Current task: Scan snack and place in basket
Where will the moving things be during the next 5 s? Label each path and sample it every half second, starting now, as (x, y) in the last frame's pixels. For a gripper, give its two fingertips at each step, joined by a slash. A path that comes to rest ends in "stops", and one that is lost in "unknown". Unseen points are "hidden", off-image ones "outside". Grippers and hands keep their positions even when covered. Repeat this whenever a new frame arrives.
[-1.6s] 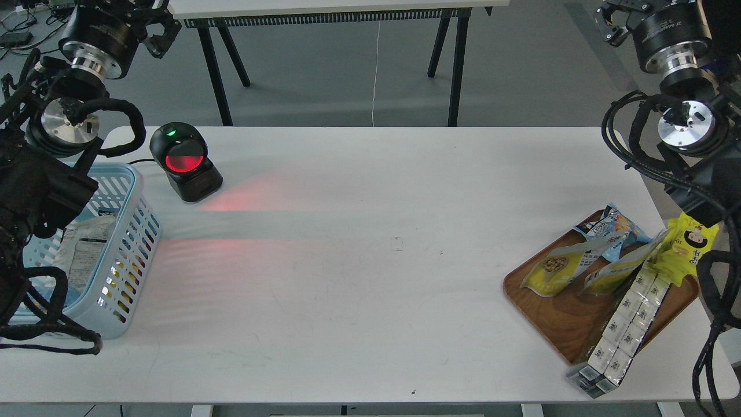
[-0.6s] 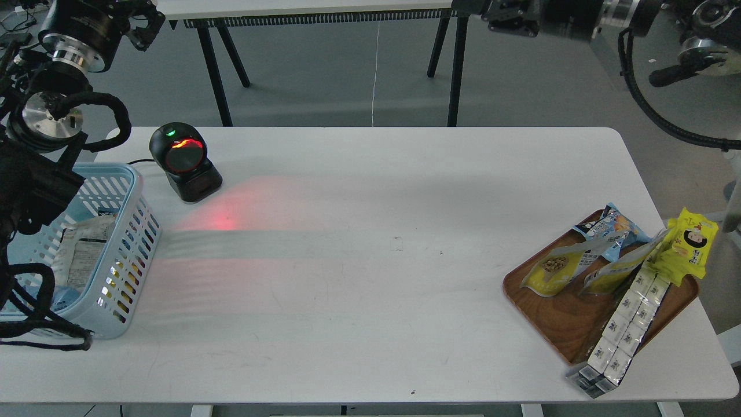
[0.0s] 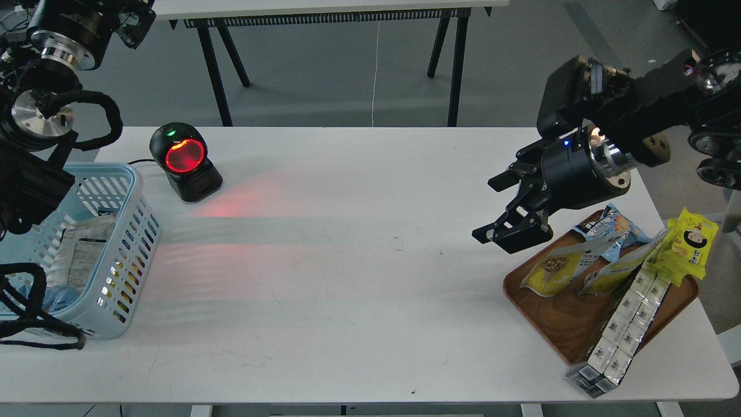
yellow and white snack pouch: (563, 265) (561, 265) (560, 265) (558, 263) (552, 245) (483, 189) (388, 181) (344, 207) (336, 226) (353, 226) (362, 221)
robot's right gripper: (490, 234)/(502, 185) (557, 262)/(560, 220) (561, 248)/(562, 234) (569, 244)/(569, 236) (570, 230)/(570, 230) (512, 159)/(512, 159) (392, 158)/(392, 158) (342, 203)/(342, 203) (349, 206)/(349, 206) (349, 210)/(349, 203) (327, 181)/(331, 134)

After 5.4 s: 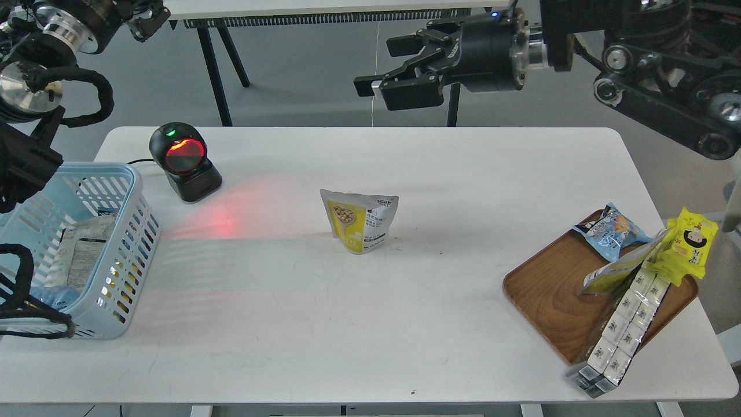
yellow and white snack pouch: (360, 220) (360, 220) (360, 220) (360, 220) (360, 220) (360, 220) (361, 217) (356, 213) (318, 209) (257, 197) (230, 186)
robot's left gripper: outside outside outside (358, 196)/(339, 155) (359, 212)/(344, 174) (370, 208)/(360, 187) (359, 196)/(357, 192) (352, 187)/(352, 187) (315, 177)/(315, 177) (233, 162)/(233, 162) (225, 159)/(225, 159)
robot's right gripper: (358, 81)/(388, 42) outside outside (735, 46)/(666, 72) (707, 9)/(637, 40) (704, 7)/(634, 39) (705, 7)/(636, 39) (719, 6)/(648, 38) (729, 4)/(657, 36) stops

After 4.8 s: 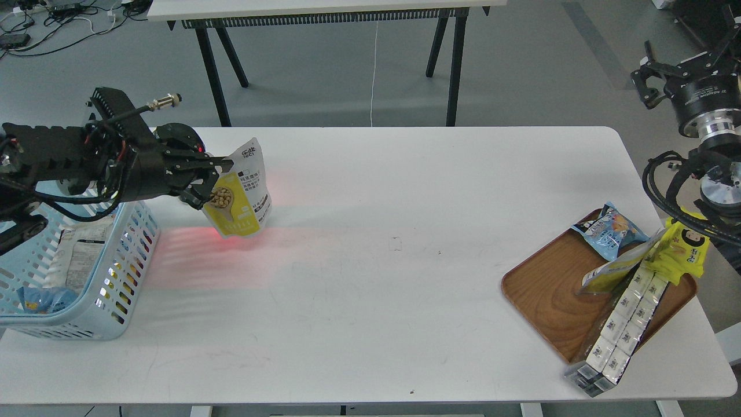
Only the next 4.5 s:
yellow and white snack pouch: (239, 191) (221, 180) (204, 170) (141, 146) (82, 150) (73, 171) (98, 193) (111, 206) stops
robot's left gripper: (225, 159)/(225, 159) (225, 158)/(225, 158) (190, 136)/(190, 136) (114, 103)/(114, 103) (28, 103)/(28, 103) (44, 159)/(44, 159) (57, 166)/(39, 150) (45, 12)/(6, 18) outside outside
robot's right gripper: (729, 2)/(656, 34) (729, 2)/(656, 34) outside/(656, 32) outside/(657, 31) outside/(657, 31) outside/(659, 31) outside/(667, 24) outside/(676, 18) outside outside

